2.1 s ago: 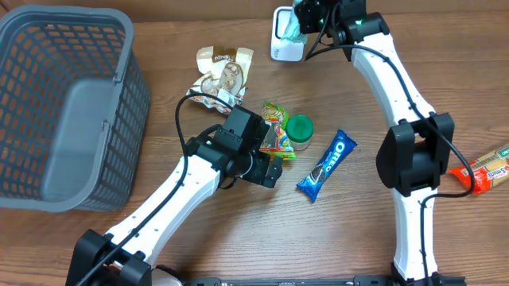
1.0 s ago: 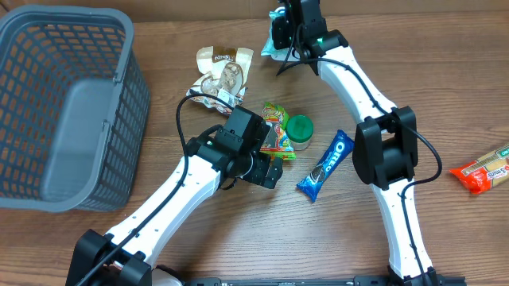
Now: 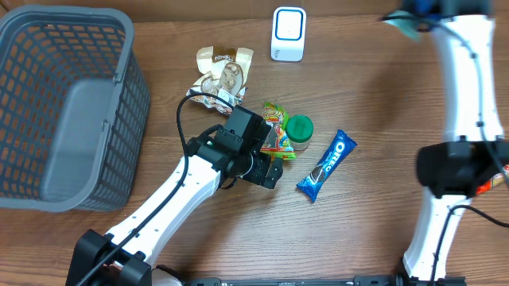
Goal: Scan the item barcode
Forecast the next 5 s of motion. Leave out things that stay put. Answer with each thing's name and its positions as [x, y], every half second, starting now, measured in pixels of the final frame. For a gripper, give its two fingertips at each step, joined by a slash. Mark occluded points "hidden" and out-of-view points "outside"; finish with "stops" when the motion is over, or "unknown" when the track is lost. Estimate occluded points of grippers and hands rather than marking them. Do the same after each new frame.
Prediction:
teal packet: [410, 24] [492, 59] [489, 90] [495, 109] [501, 116] hidden hidden [503, 118] stops
robot's left gripper: [243, 162]/[278, 174] [243, 162]/[278, 174] [245, 164]/[280, 175] [246, 164]/[281, 176] [248, 164]/[282, 176] [252, 157]/[285, 170] [239, 150]/[272, 166] [244, 147]/[275, 165] [255, 139]/[285, 158] [260, 138]/[291, 153] [257, 133]/[288, 147]
robot's right gripper: [433, 2]/[441, 5] outside [505, 85]/outside outside outside [506, 54]/outside [428, 27]/[472, 53] [354, 87]/[396, 101] [326, 107]/[369, 116] [319, 109]/[362, 116] [319, 109]/[362, 116]

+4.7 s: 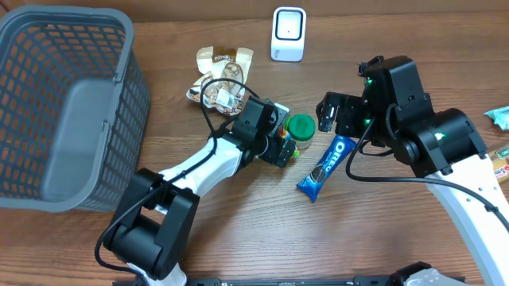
green candy bag: [279, 131] [281, 129] [282, 126] [281, 126] [272, 127] [263, 112] [276, 81] [254, 42] [261, 31] [265, 24] [265, 24]
small jar with green lid: [301, 131] [304, 128] [305, 123] [309, 124] [322, 125] stops
robot's left gripper: [261, 135]/[291, 150] [257, 131]/[288, 144] [261, 126]/[291, 138] [269, 132]/[287, 137] [263, 135]/[264, 135] [266, 122]/[266, 122] [284, 84]/[284, 84] [261, 51]/[261, 51] [276, 32]/[275, 31] [269, 15]/[267, 14] [273, 18]/[272, 17]
robot's right gripper: [319, 109]/[362, 116] [319, 109]/[362, 116] [319, 108]/[362, 115] [319, 109]/[362, 115] [319, 108]/[362, 113] [320, 107]/[363, 113] [321, 108]/[365, 111] [326, 107]/[372, 105] [318, 92]/[362, 85] [314, 89]/[359, 81] [313, 84]/[357, 76]

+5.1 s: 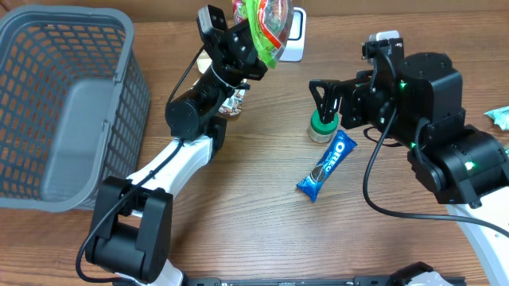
green candy bag: [265, 24] [273, 37] [288, 60] [291, 76] [290, 70] [292, 71] [299, 87] [300, 96] [297, 97] [287, 90] [293, 59]
robot's left gripper: [274, 19]/[273, 19] [284, 44]/[283, 43] [296, 75]/[295, 75] [298, 91]/[298, 91] [297, 86]/[297, 86] [297, 82]/[297, 82] [305, 106]/[305, 106] [305, 113]/[305, 113] [301, 110]/[301, 110] [291, 101]/[291, 101] [299, 69]/[299, 69]
robot's right gripper: [312, 84]/[356, 75] [293, 79]/[332, 57] [289, 79]/[326, 55] [286, 81]/[322, 57] [284, 82]/[319, 57] [284, 82]/[319, 55] [280, 90]/[310, 62] [314, 85]/[335, 58] [313, 96]/[328, 68] [314, 113]/[330, 90] [332, 139]/[366, 117]

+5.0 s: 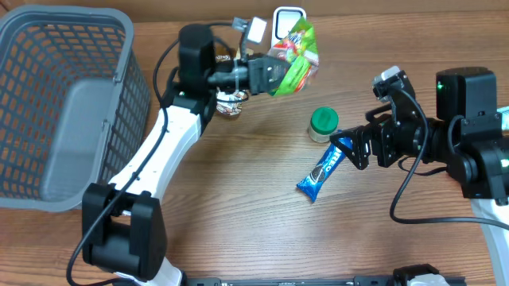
green candy bag: [293, 59] [309, 14] [309, 3] [305, 2] [327, 8] [423, 42] [467, 86] [467, 110] [453, 104] stops
robot's left gripper: [299, 69]/[299, 69] [304, 15]/[304, 15] [310, 0]/[310, 0] outside [319, 4]/[319, 4] [420, 58]/[420, 58] [459, 104]/[459, 104] [455, 121]/[456, 122] [435, 109]/[460, 139] [357, 75]/[388, 95] [321, 71]/[353, 97]
robot's right gripper: [332, 139]/[366, 117] [337, 136]/[373, 116] [317, 159]/[348, 134] [315, 160]/[346, 135] [347, 145]/[393, 131] [395, 154]/[451, 155] [394, 154]/[449, 155] [389, 154]/[443, 153] stops

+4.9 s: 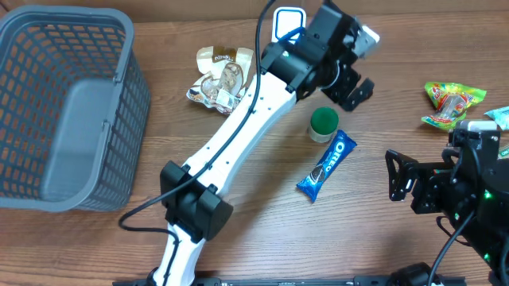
robot's left gripper: [333, 67]/[364, 93] [255, 64]/[290, 80] [199, 67]/[237, 76] [198, 86]/[231, 90] [180, 76]/[212, 75] [195, 72]/[222, 70] [197, 71]/[223, 68] [203, 67]/[236, 70] [195, 70]/[230, 75] [186, 78]/[219, 82] [185, 74]/[219, 79]
robot's right gripper: [389, 154]/[443, 152] [389, 154]/[443, 153] [389, 155]/[443, 154] [386, 157]/[439, 155] [383, 159]/[436, 156] [383, 159]/[435, 156] [382, 158]/[435, 155] [382, 158]/[435, 155] [382, 159]/[433, 155] stops

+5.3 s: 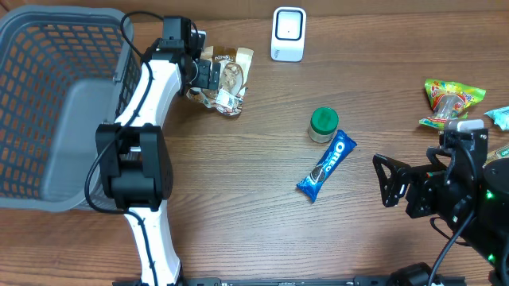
beige and brown snack pouch: [222, 79] [225, 88] [245, 94] [265, 106] [268, 109] [274, 116] stops
robot's left gripper: [181, 76]/[215, 80] [189, 84]/[220, 87] [218, 85]/[247, 90] [232, 100]/[258, 105] [247, 104]/[265, 108] [257, 113]/[257, 113] [254, 119]/[254, 119] [237, 93]/[261, 101] [232, 92]/[260, 99] [234, 100]/[261, 106] [235, 93]/[262, 100]
robot's right gripper: [375, 158]/[426, 150] [374, 157]/[424, 149] [373, 157]/[424, 148] [373, 159]/[424, 150] [373, 159]/[424, 150] [373, 159]/[424, 150] [373, 159]/[424, 150] [372, 159]/[422, 149] [325, 163]/[360, 146] [292, 157]/[292, 157] [282, 138]/[282, 138]

